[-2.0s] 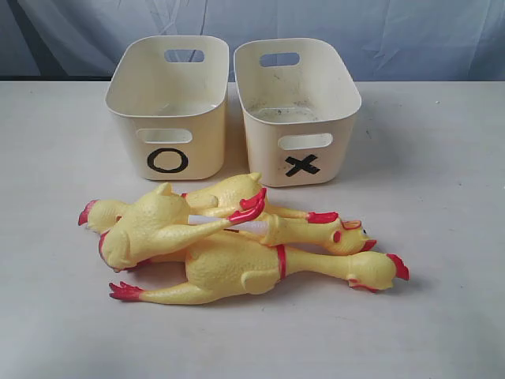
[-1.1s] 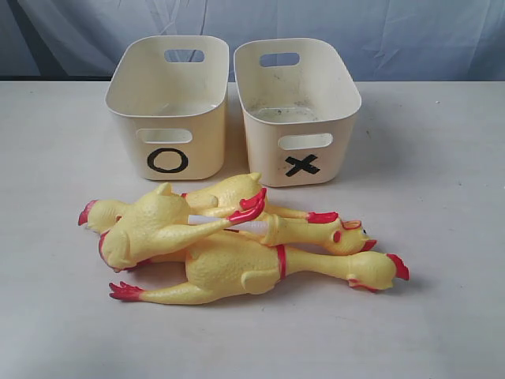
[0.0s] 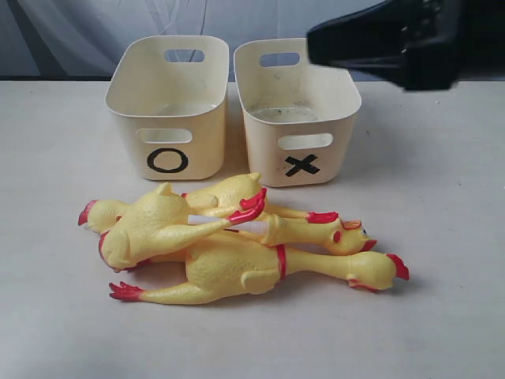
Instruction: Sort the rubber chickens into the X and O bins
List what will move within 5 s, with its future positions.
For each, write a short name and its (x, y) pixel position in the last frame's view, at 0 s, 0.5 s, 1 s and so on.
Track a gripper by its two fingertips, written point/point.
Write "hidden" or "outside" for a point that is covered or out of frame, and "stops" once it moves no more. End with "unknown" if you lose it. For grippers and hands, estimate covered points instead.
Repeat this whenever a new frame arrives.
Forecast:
headless rubber chicken body: (160, 227) (160, 227) (160, 225) (158, 220) (63, 103) hidden (306, 103) (289, 107) stops
rubber chicken head with white tube: (304, 232) (304, 232) (304, 232) (304, 232) (304, 232) (304, 232) (304, 232) (304, 232) (304, 232) (268, 158) (222, 66)
robot's right gripper: (306, 45)/(306, 45) (212, 206)/(227, 143) (205, 266)/(202, 210) (220, 218)/(218, 208) (140, 111)/(140, 98) outside (338, 72)/(348, 26) (251, 159)/(261, 125) (210, 248)/(212, 213) (209, 199)/(209, 190) (91, 2)/outside

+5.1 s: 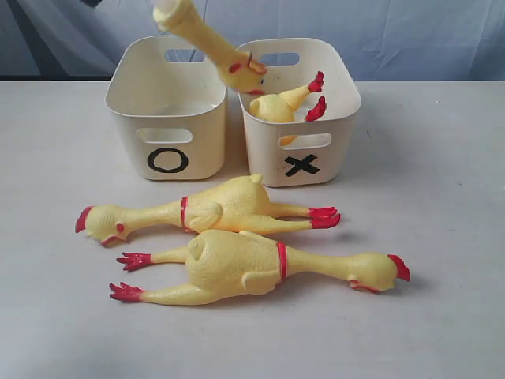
headless rubber chicken body: (286, 107) (295, 109) (298, 110) (298, 110) (298, 110) (298, 110) (300, 105) (303, 98) (300, 97) (316, 139) (338, 177)
rubber chicken head with white tube: (213, 47) (272, 74) (287, 81) (288, 81) (288, 81) (288, 81) (285, 80) (277, 74) (268, 65) (305, 97) (348, 131)
cream bin marked X: (297, 111) (298, 111) (298, 111) (298, 111) (298, 111) (298, 111) (297, 107) (296, 103) (296, 103) (334, 124) (378, 149)
robot's right gripper: outside outside (253, 31)/(264, 20) (213, 144)/(233, 120) (240, 137)/(253, 114) (244, 81)/(250, 50) (276, 110)/(275, 67) (280, 37)/(285, 23) (257, 14)/(305, 8) (291, 124)/(301, 112) (281, 212)/(290, 179)

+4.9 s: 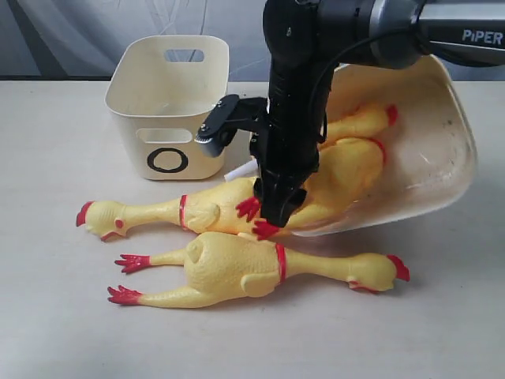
headless rubber chicken body: (331, 182) (364, 160) (371, 145) (366, 141) (366, 141) (366, 141) (364, 136) (356, 119) (346, 93) stops
rubber chicken head with white tube: (343, 131) (366, 131) (372, 127) (369, 125) (369, 125) (369, 125) (364, 120) (344, 107) (317, 92) stops
cream bin marked X: (372, 146) (402, 162) (413, 163) (412, 160) (412, 160) (412, 160) (406, 154) (381, 130) (344, 96) stops
robot's right gripper: (273, 225)/(282, 193) (312, 168)/(322, 132) (345, 139)/(365, 103) (294, 154)/(339, 140) (248, 151)/(296, 146) (376, 237)/(377, 236) outside (451, 132)/(452, 132) (421, 41)/(422, 41) (250, 164)/(261, 136) (225, 263)/(231, 221)

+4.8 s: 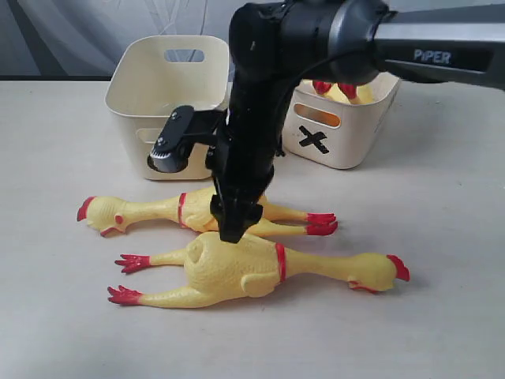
whole yellow rubber chicken: (252, 272) (243, 283) (225, 300) (110, 17) (121, 32) (127, 44) (112, 46) (95, 75) (92, 115) (89, 130) (88, 130)
whole yellow rubber chicken: (208, 211) (209, 220) stops
robot's right gripper: (228, 235)/(235, 199) (211, 299)/(218, 256) (201, 308)/(204, 282) outside outside (132, 41)/(151, 31) (127, 45)/(164, 21) (169, 140)/(185, 118) (74, 130)/(102, 87) (92, 187)/(112, 157) (90, 186)/(131, 168)

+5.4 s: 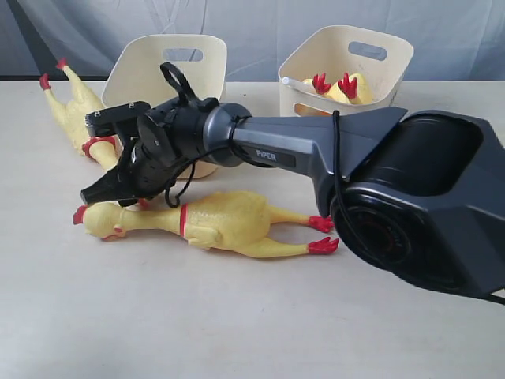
whole yellow rubber chicken: (88, 130) (39, 142) (32, 97) (63, 39) (99, 20) (129, 4) (149, 12) (168, 45) (191, 95) stops
whole yellow rubber chicken: (209, 223) (209, 223) (209, 223) (209, 223) (209, 223) (209, 223) (209, 223) (209, 223) (209, 223) (209, 223) (200, 218)
robot's right gripper: (120, 198)/(146, 187) (80, 173)/(93, 164) (17, 59)/(28, 51) outside outside outside outside outside outside (40, 237)/(107, 191) (218, 222)/(230, 178)

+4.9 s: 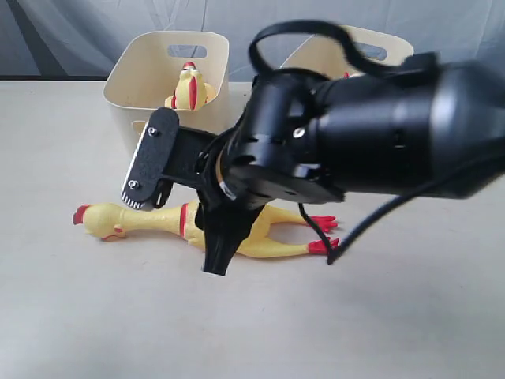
whole yellow rubber chicken: (189, 95) (189, 95) (189, 95) (189, 95) (189, 95) hidden (191, 92) (197, 88) stops
whole yellow rubber chicken: (209, 223) (166, 195) (122, 167) (79, 138) (132, 195) (131, 188) (138, 187) (128, 114) (116, 34) (156, 63) (155, 65)
robot's right gripper: (215, 216)/(225, 176) (216, 228)/(233, 182) (219, 277)/(234, 238) outside/(23, 98) outside (141, 228)/(143, 172) (143, 208)/(125, 168) (9, 156)/(11, 117) outside (122, 17)/outside (165, 38)/(184, 20)

